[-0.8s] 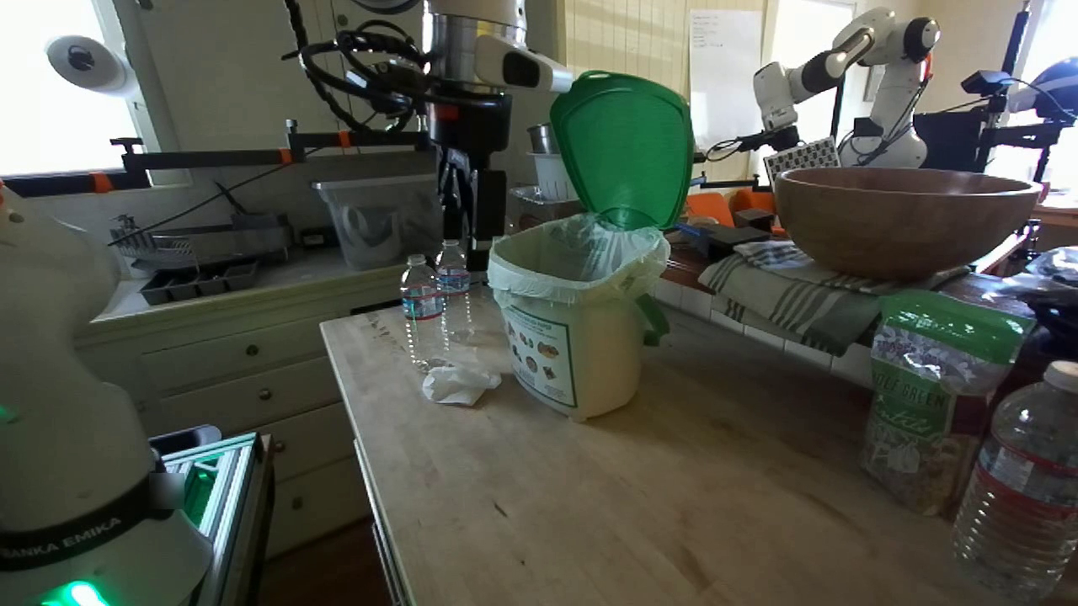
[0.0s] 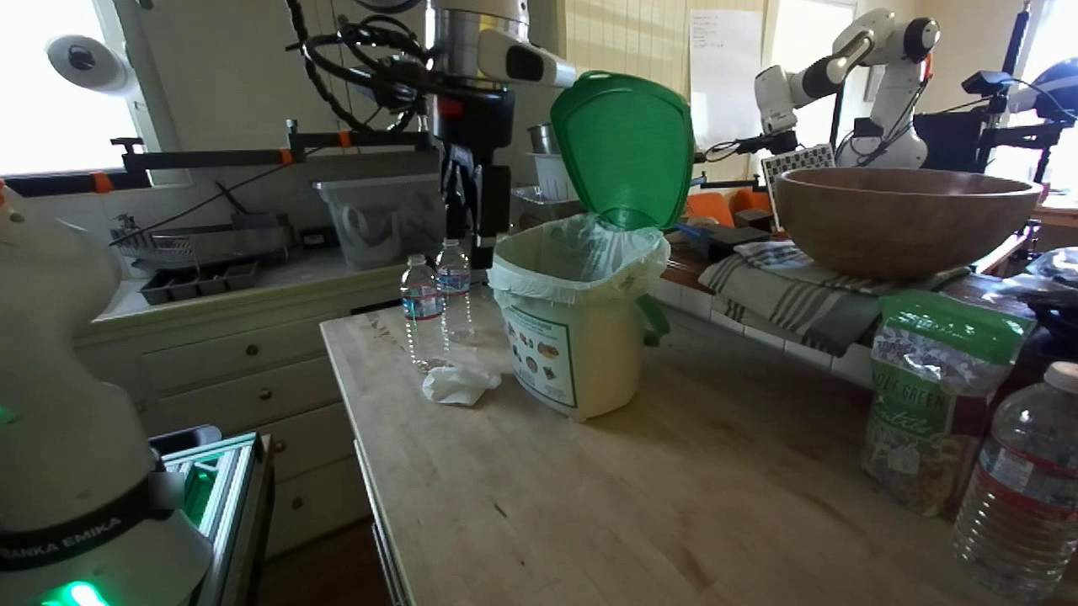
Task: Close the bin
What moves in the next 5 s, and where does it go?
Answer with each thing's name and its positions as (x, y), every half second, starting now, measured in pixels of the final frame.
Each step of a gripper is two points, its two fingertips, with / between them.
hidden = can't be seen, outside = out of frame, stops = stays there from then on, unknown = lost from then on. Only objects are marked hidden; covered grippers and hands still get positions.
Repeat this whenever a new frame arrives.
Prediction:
gripper: (480, 268)/(455, 240) (480, 269)/(455, 241) (480, 269)/(455, 241) (484, 267)/(460, 239) (491, 261)/(472, 229) (522, 155)/(484, 154) (568, 84)/(517, 103) (577, 82)/(525, 101) outside/(573, 27) (649, 15)/(594, 35) (661, 37)/(608, 50)

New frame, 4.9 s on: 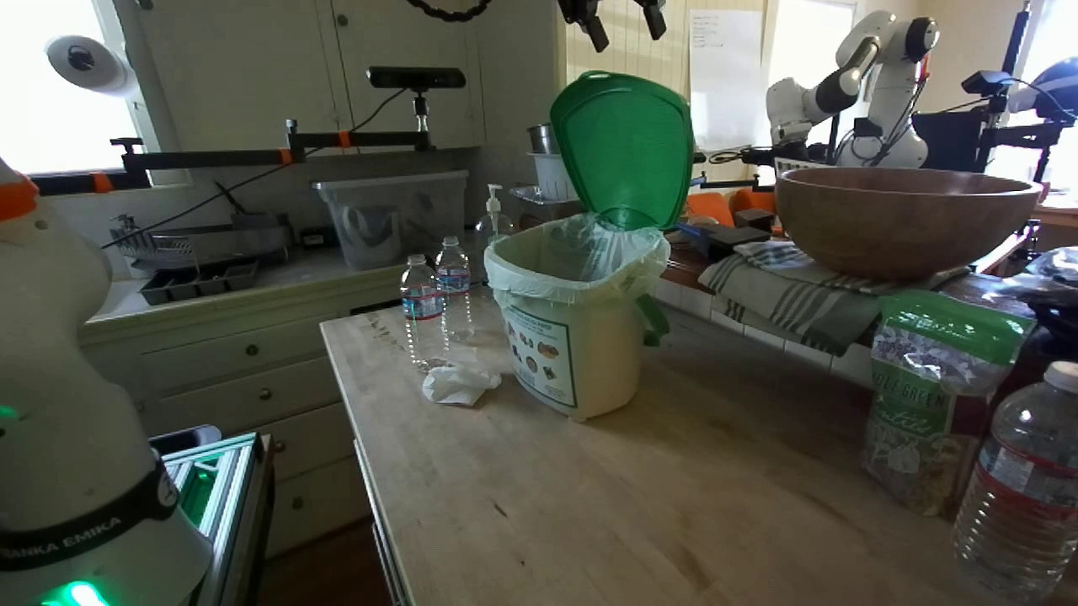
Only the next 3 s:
green bin lid: (623, 150) (620, 151) (617, 152) (612, 160) (571, 258) stops
gripper: (660, 34)/(606, 48) (667, 55)/(613, 65) (659, 73)/(608, 77) (643, 84)/(592, 85) (627, 121)/(577, 116) (622, 114)/(570, 116) (602, 127)/(550, 129)

